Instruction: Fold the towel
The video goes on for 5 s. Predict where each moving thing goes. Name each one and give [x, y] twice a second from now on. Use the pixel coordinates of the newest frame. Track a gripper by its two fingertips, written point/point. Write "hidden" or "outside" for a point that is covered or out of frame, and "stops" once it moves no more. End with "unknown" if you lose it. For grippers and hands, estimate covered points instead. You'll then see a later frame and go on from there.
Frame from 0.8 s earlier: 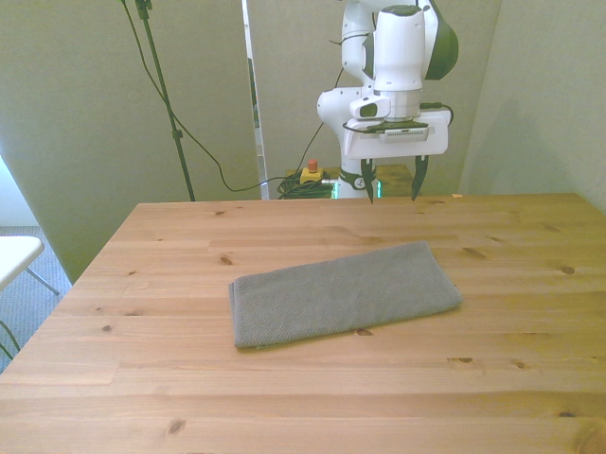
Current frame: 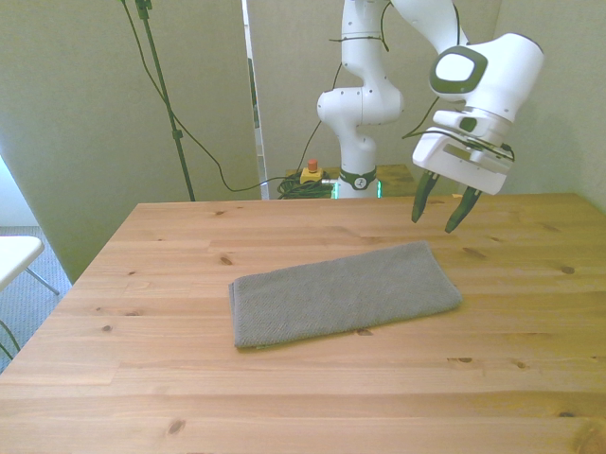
gray towel: [343, 294] [343, 294] [343, 294] [343, 294] [343, 293] [344, 293] [344, 292] [343, 286] [319, 279] [296, 281] [271, 300]
gripper: [417, 219]/[447, 229] [437, 231]/[453, 244] [433, 235]/[449, 247] [398, 241]/[421, 254] [392, 243]/[416, 256] [396, 249]/[415, 258] [404, 253]/[412, 257] [399, 228]/[399, 229] [328, 197]/[328, 197] [284, 219]/[284, 219] [237, 254]/[237, 254]

